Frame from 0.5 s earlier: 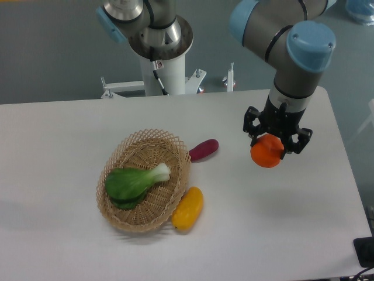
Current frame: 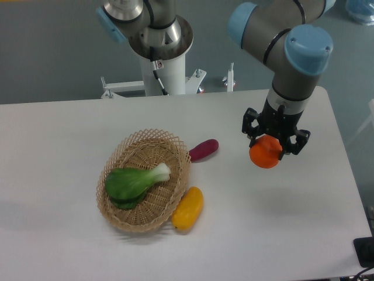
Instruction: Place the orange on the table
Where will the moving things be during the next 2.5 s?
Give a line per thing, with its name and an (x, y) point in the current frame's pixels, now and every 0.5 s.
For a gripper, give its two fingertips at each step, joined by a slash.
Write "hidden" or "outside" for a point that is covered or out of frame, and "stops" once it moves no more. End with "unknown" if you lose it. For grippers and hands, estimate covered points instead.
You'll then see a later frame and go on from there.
orange: (266, 152) (265, 169) (262, 187) (257, 201) (253, 204) (251, 203)
gripper: (275, 156)/(254, 147) (286, 177)/(265, 168) (275, 189)/(255, 182) (268, 202)/(248, 197) (263, 204)/(242, 199) (263, 204)/(239, 198)

